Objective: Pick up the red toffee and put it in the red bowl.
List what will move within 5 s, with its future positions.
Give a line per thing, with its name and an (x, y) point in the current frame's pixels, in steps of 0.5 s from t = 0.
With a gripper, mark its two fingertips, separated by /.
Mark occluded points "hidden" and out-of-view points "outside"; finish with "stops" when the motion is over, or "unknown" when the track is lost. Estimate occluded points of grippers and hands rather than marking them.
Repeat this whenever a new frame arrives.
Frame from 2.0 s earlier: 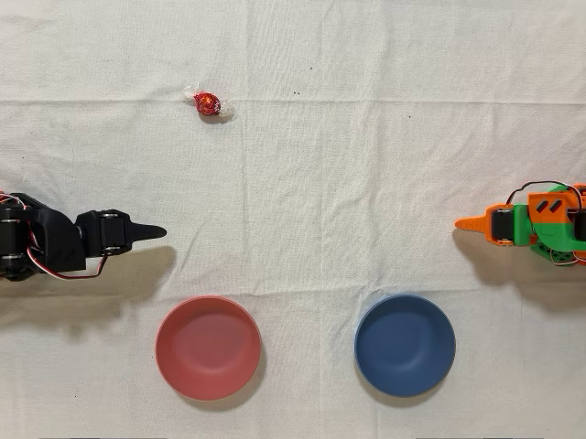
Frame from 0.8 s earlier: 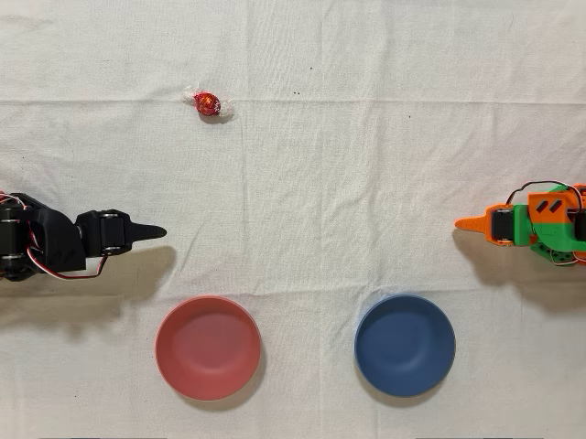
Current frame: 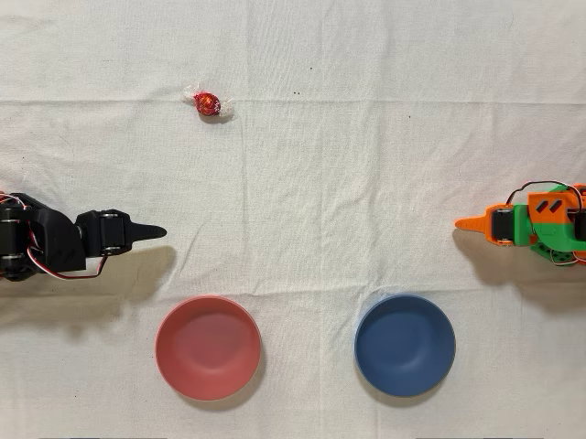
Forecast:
gripper: (163, 232)/(163, 232) (163, 232)/(163, 232) (163, 234)/(163, 234) (173, 212)/(173, 212) (166, 148)/(166, 148) (180, 115)/(180, 115) (188, 103)/(188, 102) (195, 99)/(207, 77) (186, 113)/(199, 84) (195, 117)/(208, 85) (209, 117)/(222, 85)

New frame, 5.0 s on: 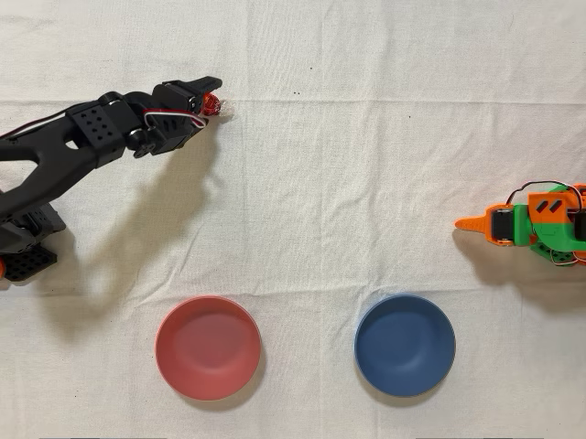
red wrapped toffee: (208, 104) (209, 102) (210, 100) (210, 99) (211, 97) (211, 96) (198, 108) (192, 134) (206, 176) (219, 218) (228, 261)
gripper: (209, 117)/(222, 85) (212, 113)/(226, 81) (208, 112)/(222, 80) (206, 108)/(218, 77) (208, 108)/(215, 91) (204, 111)/(209, 98) (194, 117)/(199, 106) (190, 132)/(194, 126) (205, 162)/(210, 156) (228, 216)/(233, 212) (230, 267)/(235, 264)

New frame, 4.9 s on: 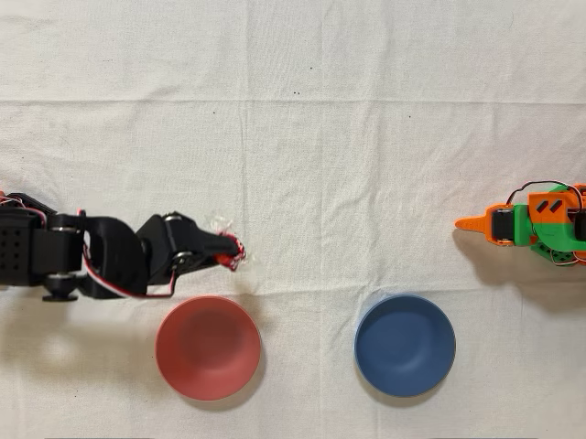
red wrapped toffee: (230, 252) (222, 300) (214, 349) (209, 375) (210, 366) (212, 357) (212, 351) stops
gripper: (232, 255)/(236, 252) (225, 323)/(230, 322) (212, 372)/(217, 372) (205, 380)/(210, 380) (204, 371)/(209, 371) (205, 371)/(225, 371) (200, 373)/(225, 374) (204, 360)/(228, 360) (206, 291)/(213, 289) (182, 248)/(182, 248) (170, 240)/(170, 240)

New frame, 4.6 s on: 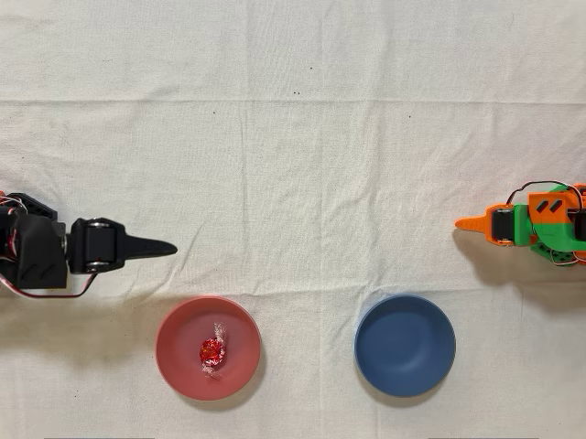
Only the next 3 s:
gripper: (178, 250)/(178, 250) (170, 238)/(170, 238) (164, 235)/(164, 235) stops

